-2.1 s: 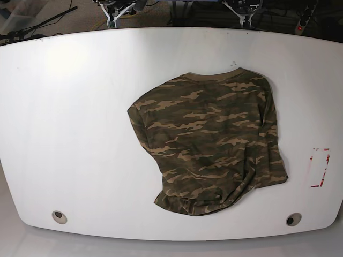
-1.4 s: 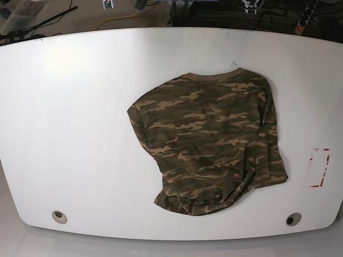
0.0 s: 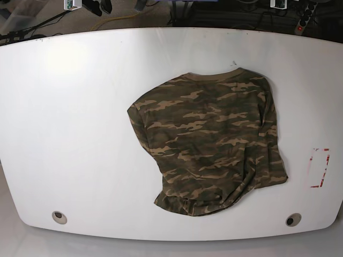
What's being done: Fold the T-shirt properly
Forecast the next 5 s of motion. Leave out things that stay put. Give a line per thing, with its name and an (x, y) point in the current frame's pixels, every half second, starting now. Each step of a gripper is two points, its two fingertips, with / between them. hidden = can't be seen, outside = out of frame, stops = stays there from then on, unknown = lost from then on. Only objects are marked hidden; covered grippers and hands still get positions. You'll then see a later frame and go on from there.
camouflage T-shirt: (210, 139) (210, 139) (210, 139) (210, 139) (205, 134) (200, 130) (191, 123) (183, 119) (183, 119) (183, 119) (183, 123)
robot's left gripper: (277, 12)/(254, 8) (279, 47)/(256, 44) (282, 53)/(258, 49) (282, 53)/(258, 49) (282, 53)/(259, 49) (283, 56)/(259, 52) (284, 69)/(260, 66) (288, 123)/(264, 123) (279, 146)/(258, 146) (276, 150)/(257, 152) (266, 154)/(265, 154)
robot's right gripper: (106, 13)/(98, 14) (121, 58)/(106, 61) (138, 89)/(120, 91) (140, 97)/(125, 96) (162, 110)/(147, 108) (149, 106)/(148, 106) (123, 98)/(122, 98) (115, 98)/(115, 98) (116, 96)/(115, 96) (116, 96)/(115, 96) (112, 105)/(112, 105)

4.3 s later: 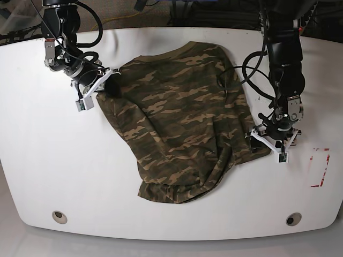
camouflage T-shirt: (183, 119) (183, 119) (183, 129) (179, 158) (181, 184) (215, 200) (216, 209) (160, 190) (161, 151) (160, 143) (160, 135)
robot's left gripper: (277, 153)/(258, 154) (269, 154)/(263, 155) (269, 152)/(267, 152) (280, 185)/(278, 185) (318, 243)/(316, 243) outside outside (280, 234)/(279, 234) (239, 150)/(238, 150) (229, 91)/(227, 91) (234, 84)/(226, 81)
robot's right gripper: (116, 96)/(115, 96) (116, 98)/(115, 98) (101, 128)/(100, 128) (81, 181)/(80, 181) (69, 246)/(68, 246) outside outside (48, 220)/(48, 220) (53, 166)/(53, 166) (53, 128)/(53, 128) (60, 116)/(60, 115)

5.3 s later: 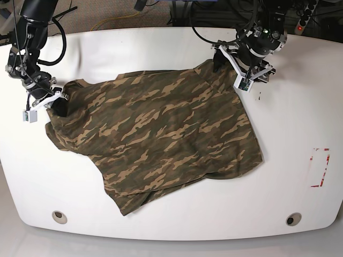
camouflage T-shirt: (160, 130) (160, 130) (160, 130) (160, 130) (159, 130) (161, 144) (169, 180) (176, 215) (188, 222) (169, 188) (175, 149)
robot's left gripper: (242, 86)/(218, 77) (270, 128)/(245, 121) (276, 151)/(254, 150) (276, 151)/(256, 154) (253, 155)/(245, 156) (265, 171)/(265, 171) (292, 190)/(291, 190) (327, 247)/(326, 247) outside (314, 210)/(313, 210) (298, 152)/(297, 152)
robot's right gripper: (63, 115)/(63, 115) (63, 114)/(63, 114) (66, 114)/(65, 114) (65, 117)/(65, 117) (65, 120)/(65, 119) (65, 120)/(64, 119) (54, 157)/(54, 157) (44, 234)/(43, 234) outside (37, 215)/(37, 215) (45, 158)/(44, 158)

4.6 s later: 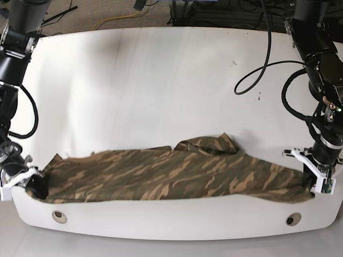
camouflage T-shirt: (173, 175) (176, 142) (179, 120) (182, 113) (183, 110) (183, 110) (183, 110) (188, 111) (194, 112) (210, 135) (205, 190)
robot's left gripper: (309, 198)/(309, 198) (298, 143)/(297, 142) (306, 101)/(305, 101) (314, 82)/(295, 75) (306, 129)/(283, 123) (285, 155)/(265, 152) (265, 158)/(247, 157) (242, 158)/(227, 158) (255, 157)/(254, 157) (280, 182)/(280, 182) (325, 243)/(325, 243)
robot's right gripper: (40, 206)/(39, 206) (47, 146)/(46, 146) (66, 104)/(65, 104) (78, 79)/(78, 79) (81, 75)/(81, 75) (82, 80)/(82, 80) (82, 82)/(82, 82) (82, 86)/(82, 86) (80, 97)/(80, 97) (69, 155)/(68, 155) (56, 230)/(56, 230)

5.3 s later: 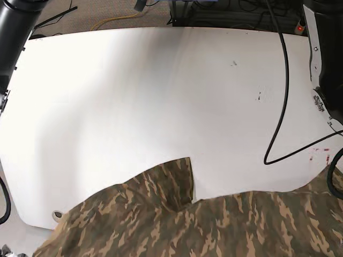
camouflage T-shirt: (198, 230) (197, 195) (193, 159) (185, 128) (191, 112) (193, 101) stops
robot's left gripper: outside outside (302, 183)/(301, 183) (294, 113)/(294, 112) (304, 81)/(303, 81) (309, 71)/(289, 59) (324, 79)/(303, 71) (326, 85)/(306, 78) (326, 86)/(306, 79) (328, 90)/(307, 83) outside/(326, 101)
robot's right gripper: outside outside (54, 162)/(53, 162) (73, 103)/(72, 103) (79, 85)/(79, 85) (92, 69)/(78, 71) (77, 80)/(62, 84) (74, 131)/(59, 132) (102, 152)/(89, 152) (117, 154)/(105, 153) (120, 152)/(118, 152)

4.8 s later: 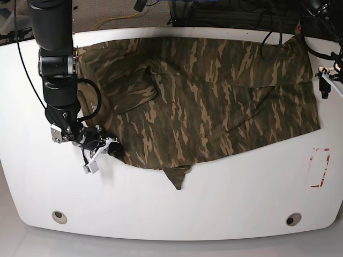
camouflage T-shirt: (191, 99) (191, 99) (191, 99) (191, 99) (191, 99) (190, 100) (188, 124) (217, 202) (220, 230) (196, 175) (178, 135)
robot's left gripper: outside/(326, 98) (334, 97)/(314, 101) (317, 107)/(297, 109) (310, 106)/(292, 107) (301, 106)/(293, 107) (298, 109)/(298, 109) (308, 149)/(308, 149) outside/(342, 215) outside (342, 205)/(342, 205) (320, 134)/(319, 134)
robot's right gripper: (121, 153)/(116, 152) (121, 152)/(119, 152) (120, 152)/(118, 152) (120, 152)/(118, 152) (120, 150)/(119, 150) (118, 153)/(117, 153) (103, 180)/(101, 181) (71, 243)/(69, 244) outside (48, 201)/(46, 202) (60, 138)/(58, 139)

